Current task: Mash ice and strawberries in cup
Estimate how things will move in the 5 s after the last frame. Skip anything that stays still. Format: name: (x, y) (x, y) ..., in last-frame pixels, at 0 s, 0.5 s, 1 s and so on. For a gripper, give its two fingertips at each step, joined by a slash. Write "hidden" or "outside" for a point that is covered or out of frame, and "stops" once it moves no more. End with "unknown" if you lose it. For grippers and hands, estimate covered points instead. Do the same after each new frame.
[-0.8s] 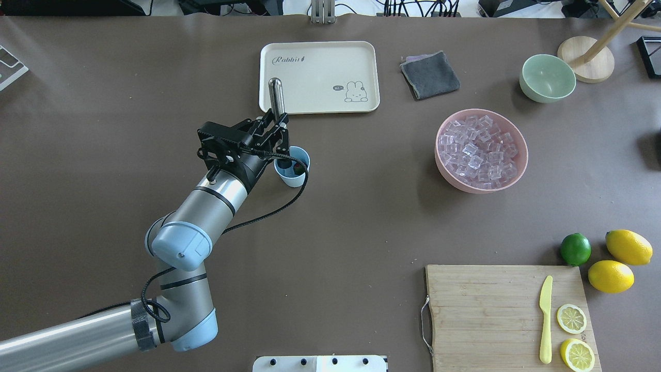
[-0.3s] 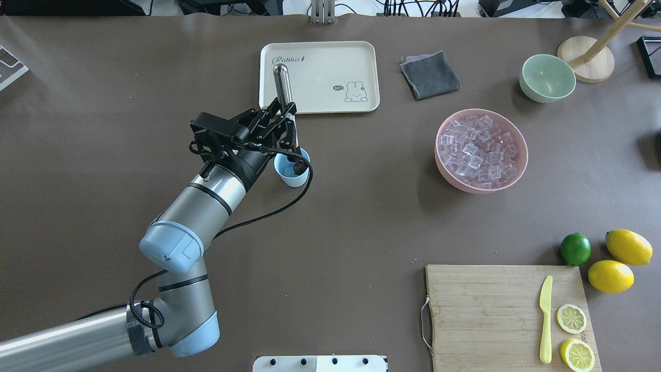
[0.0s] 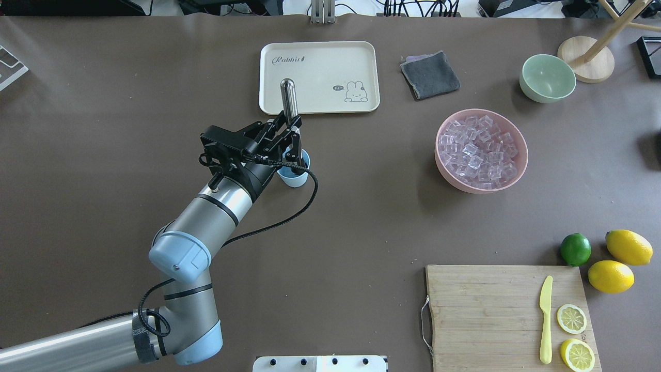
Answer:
steel muddler with black tip: (292, 127) (292, 131) (289, 125) (208, 101) (133, 79) hidden hidden (15, 193) stops
robot's left gripper: (287, 113)/(299, 117) (286, 119)/(297, 123) (287, 110)/(299, 114) (267, 64)/(278, 67) (120, 66)/(130, 65) (12, 138)/(22, 135) outside outside/(7, 170) outside outside outside

